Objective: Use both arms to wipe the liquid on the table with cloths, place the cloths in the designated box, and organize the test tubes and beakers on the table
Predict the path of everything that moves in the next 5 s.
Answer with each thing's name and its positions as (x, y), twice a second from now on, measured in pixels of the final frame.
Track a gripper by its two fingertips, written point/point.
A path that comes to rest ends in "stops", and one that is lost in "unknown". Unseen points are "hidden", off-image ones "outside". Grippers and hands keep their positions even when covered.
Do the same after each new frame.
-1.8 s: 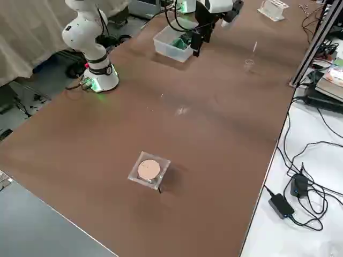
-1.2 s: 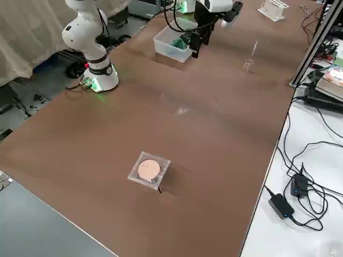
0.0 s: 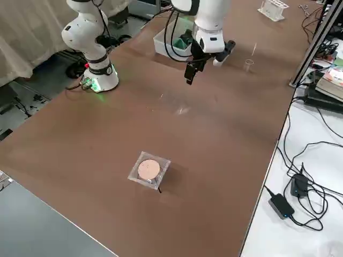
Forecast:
dark green cloth: (188, 37) (188, 37) hidden hidden hidden hidden hidden (236, 12) (229, 15) (222, 18) (220, 19)
robot's left gripper: outside (191, 20)/(200, 16) (188, 32)/(196, 27) (188, 39)/(196, 34) (191, 40)/(194, 37) (200, 34)/(201, 34) (219, 13)/(219, 13) (243, 0)/outside (234, 12)/(235, 12) (221, 21)/(221, 20) (224, 14)/(224, 14)
robot's right gripper: (190, 83)/(200, 71) (188, 79)/(198, 67) (190, 65)/(199, 55) (183, 53)/(194, 45) (181, 50)/(193, 42) (181, 44)/(193, 37) (180, 31)/(192, 26) (176, 28)/(188, 25) (182, 41)/(192, 37) (176, 47)/(185, 44) (182, 49)/(183, 48)

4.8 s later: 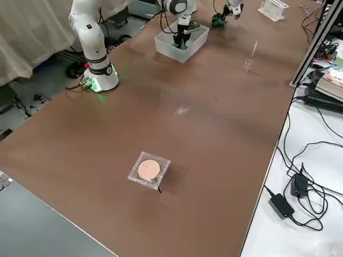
green cloth: (180, 44) (183, 50) (186, 55) (187, 64) (174, 92) (162, 119) (165, 117) (172, 108) (179, 100) (186, 94) (188, 93)
dark green cloth: (218, 20) (224, 17) (230, 13) (234, 11) (233, 16) (231, 21) (233, 17) (235, 11) (230, 9) (220, 9) (210, 12)
robot's left gripper: (222, 18)/(222, 17) (227, 7)/(228, 7) (234, 3)/(234, 3) (237, 15)/(237, 15) (233, 25)/(234, 24) (237, 24)/(237, 24) (240, 14)/(240, 14) (241, 4)/(241, 4) outside outside outside
robot's right gripper: (179, 49)/(184, 47) (185, 43)/(185, 43) (193, 34)/(194, 34) (191, 67)/(192, 66) (177, 95)/(178, 94) (164, 118)/(165, 117) (176, 113)/(177, 112) (182, 99)/(183, 98) (164, 123)/(165, 122) (185, 109)/(185, 108) (194, 84)/(194, 83)

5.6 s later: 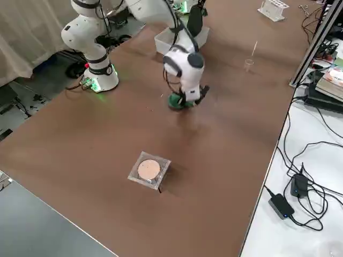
green cloth: (181, 101) (182, 91) (183, 81) (182, 55) (180, 36) (178, 42) (176, 48) stops
dark green cloth: (195, 21) (196, 26) (196, 31) stops
thin glass test tube: (252, 54) (252, 54) (252, 54) (252, 54) (252, 54) (252, 54) (252, 54) (253, 54) (253, 54) (253, 55) (254, 46)
robot's left gripper: (202, 8)/(202, 7) (202, 16)/(205, 11) (219, 11)/(223, 3) (237, 19)/(238, 14) (250, 32)/(248, 30) (258, 38)/(255, 37) (259, 43)/(257, 42) (255, 50)/(255, 49) (256, 49)/(256, 49) stops
robot's right gripper: (181, 106)/(182, 105) (178, 122)/(178, 120) (186, 93)/(186, 91) (186, 46)/(187, 46) (179, 26)/(180, 26) (176, 24)/(180, 20) (193, 25)/(200, 16) (215, 48)/(215, 35) (224, 53)/(222, 38) (231, 55)/(225, 40) (234, 57)/(226, 41)

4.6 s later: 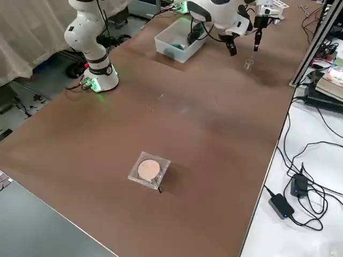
thin glass test tube: (254, 55) (254, 44) (254, 33) hidden hidden hidden hidden hidden hidden hidden hidden
robot's left gripper: (257, 49)/(257, 49) (258, 46)/(258, 45) (256, 28)/(257, 28) outside outside outside outside outside outside outside outside
robot's right gripper: (232, 54)/(226, 39) (234, 58)/(225, 42) (238, 54)/(226, 41) (242, 62)/(229, 54) (247, 68)/(234, 62) (249, 70)/(237, 64) (251, 68)/(239, 62) (252, 68)/(240, 61) (254, 64)/(243, 58) (253, 65)/(243, 59) (251, 66)/(245, 62)

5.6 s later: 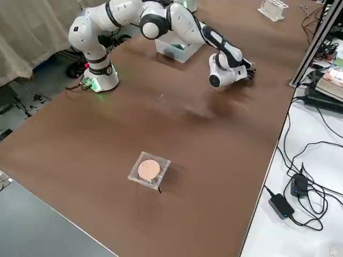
small glass beaker: (251, 67) (250, 75) (249, 82) (233, 93) (208, 106) (182, 119) (169, 131) (158, 143) (149, 153) (148, 157) (148, 160)
robot's right gripper: (255, 70)/(249, 66) (260, 83)/(253, 79) (253, 90)/(245, 86) (240, 91)/(231, 87) (211, 103)/(202, 99) (185, 120)/(176, 114) (165, 134)/(156, 126) (158, 147)/(151, 138) (155, 156)/(148, 147) (155, 162)/(148, 152) (156, 166)/(148, 153)

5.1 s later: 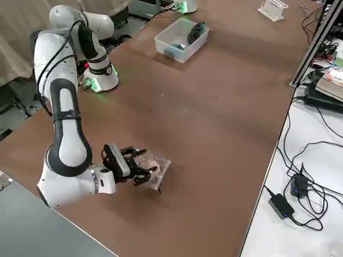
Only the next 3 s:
robot's right gripper: (156, 167)/(146, 152) (144, 165)/(132, 147) (136, 146)/(123, 125) (193, 112)/(178, 92) (217, 96)/(206, 76) (211, 92)/(209, 73) (201, 76)/(206, 60)

